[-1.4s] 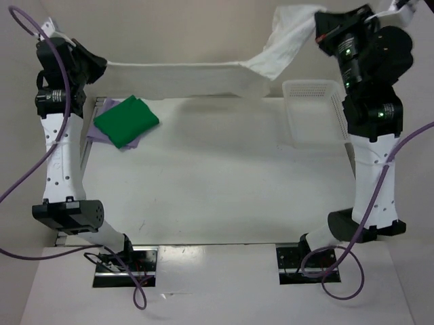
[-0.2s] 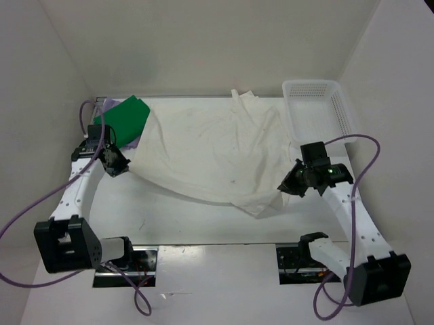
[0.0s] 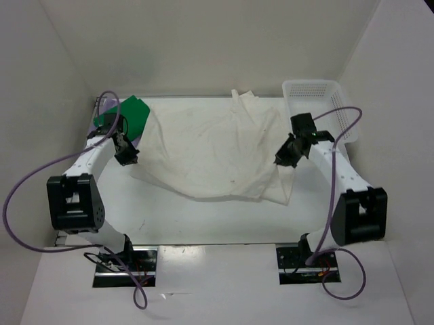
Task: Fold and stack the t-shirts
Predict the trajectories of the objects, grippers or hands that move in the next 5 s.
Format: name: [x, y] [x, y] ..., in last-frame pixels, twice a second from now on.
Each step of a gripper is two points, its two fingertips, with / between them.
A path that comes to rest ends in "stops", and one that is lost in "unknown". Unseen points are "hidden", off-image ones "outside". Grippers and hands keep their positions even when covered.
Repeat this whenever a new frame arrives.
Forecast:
white t-shirt: [217, 150] [218, 144] [218, 139] [218, 136] [218, 136] [218, 136] [218, 136] [218, 136] [219, 146] [220, 157] [221, 169]
robot's left gripper: [135, 161]/[135, 161] [138, 143]/[138, 143] [133, 139]/[136, 137] [135, 173]/[145, 164] [143, 166]/[145, 164] [138, 166]/[145, 158] [133, 172]/[144, 156] [138, 165]/[139, 163] [138, 169]/[138, 169] [140, 190]/[140, 190] [122, 187]/[134, 171]
robot's right gripper: [276, 163]/[276, 163] [276, 131]/[276, 131] [275, 118]/[277, 120] [282, 158]/[282, 158] [289, 170]/[295, 177] [290, 173]/[293, 176] [291, 173]/[293, 175] [291, 171]/[293, 173] [293, 176]/[293, 176] [304, 178]/[304, 178] [309, 177]/[314, 184]

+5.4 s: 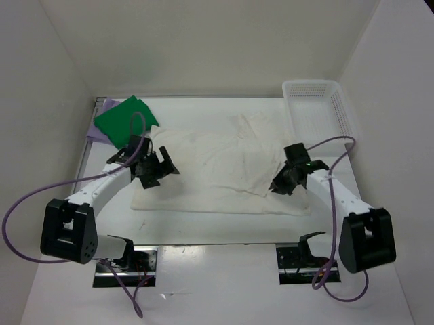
robot's left gripper: [160, 182]/[177, 172] [167, 192]/[184, 182] [181, 206]/[195, 196] [181, 198]/[195, 191] [176, 186]/[189, 181] [166, 186]/[175, 181] [165, 187]/[173, 182] [162, 188]/[168, 185] [162, 187]/[167, 183] [161, 185]/[166, 182] [182, 190]/[187, 189]
robot's right gripper: [270, 188]/[272, 190] [257, 191]/[262, 195] [261, 193]/[265, 196] [262, 195]/[265, 197] [260, 189]/[260, 189] [245, 159]/[245, 160] [252, 158]/[258, 162] [253, 170]/[258, 172] [252, 168]/[252, 168] [236, 162]/[240, 163] [249, 179]/[249, 179]

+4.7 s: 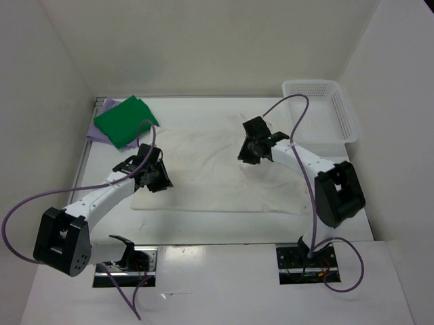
white t-shirt: [221, 169] [221, 175] [221, 182] stops
robot's left gripper: [167, 187]/[172, 185] [181, 195]/[186, 194] [175, 221]/[180, 218] [159, 155]/[164, 152] [145, 145]/[150, 142] [144, 145]/[151, 142] [149, 141]/[149, 141] [143, 140]/[148, 137] [138, 142]/[143, 137] [152, 139]/[161, 135] [142, 139]/[150, 135]
robot's right gripper: [240, 159]/[243, 160] [249, 193]/[249, 193] [252, 215]/[252, 215] [242, 180]/[242, 180] [233, 170]/[233, 170] [233, 173]/[233, 173] [236, 147]/[238, 149] [261, 121]/[264, 122] [260, 119]/[262, 120] [259, 118]/[261, 119] [258, 122]/[260, 123]

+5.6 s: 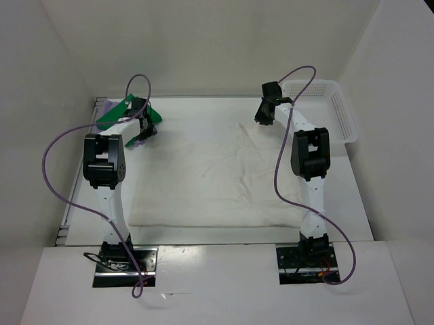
robot's left gripper: [146, 138]/[153, 135] [149, 137]/[149, 137] [150, 139]/[150, 139] [148, 139]/[148, 139] [148, 138]/[148, 138] [145, 133]/[145, 133] [146, 139]/[152, 136] [145, 139]/[152, 136] [149, 140]/[151, 140] [148, 139]/[148, 139] [137, 149]/[137, 149]
robot's right gripper: [257, 122]/[259, 123] [257, 120]/[263, 122] [257, 115]/[264, 118] [260, 119]/[261, 119] [260, 117]/[260, 117] [277, 128]/[277, 128] [277, 132]/[277, 132] [275, 129]/[275, 129] [274, 129]/[274, 129] [277, 138]/[277, 138] [289, 162]/[289, 162]

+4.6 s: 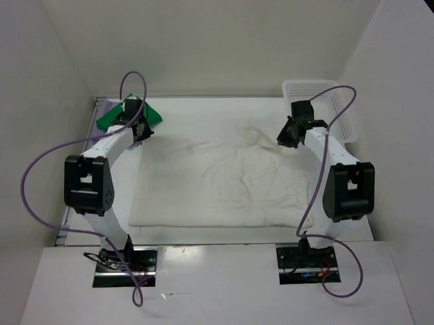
white t-shirt: [221, 182] [220, 192] [219, 196] stops
robot's left gripper: [146, 136]/[146, 136] [135, 156]/[135, 156] [133, 165]/[134, 165] [138, 159]/[138, 159] [173, 172]/[173, 172] [174, 173]/[175, 172] [173, 173]/[175, 172] [173, 172]/[175, 172] [173, 166]/[175, 166] [178, 171]/[180, 171] [153, 179]/[155, 178]
robot's right gripper: [280, 143]/[280, 143] [290, 167]/[290, 167] [296, 190]/[297, 190] [278, 194]/[278, 194] [240, 206]/[241, 207] [246, 204]/[249, 204] [248, 206]/[251, 206] [245, 205]/[245, 205] [235, 213]/[238, 213] [259, 182]/[259, 182] [274, 178]/[274, 178]

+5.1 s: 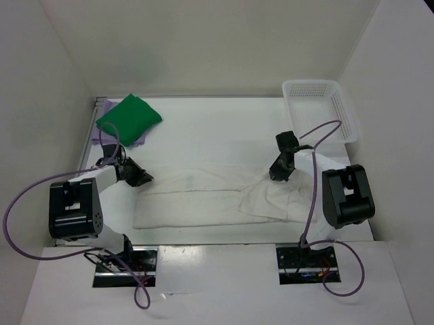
white t-shirt: [223, 195] [216, 192] [192, 174] [186, 167] [185, 165] [182, 160] [182, 159] [182, 159] [196, 163] [214, 166] [214, 166]
robot's left gripper: [151, 178]/[152, 177] [171, 157]/[171, 157] [170, 161]/[170, 161] [171, 164]/[171, 164] [174, 166]/[174, 166] [176, 168]/[176, 168] [165, 167]/[173, 163] [160, 173]/[176, 165] [164, 171]/[173, 166] [177, 203]/[192, 198] [169, 223]/[181, 218]
robot's right gripper: [272, 178]/[273, 178] [250, 177]/[250, 177] [200, 131]/[200, 131] [229, 116]/[229, 116] [250, 153]/[250, 153] [237, 123]/[237, 123] [205, 170]/[213, 173] [181, 191]/[184, 192] [227, 188]/[227, 188] [240, 208]/[250, 214] [241, 226]/[247, 230]

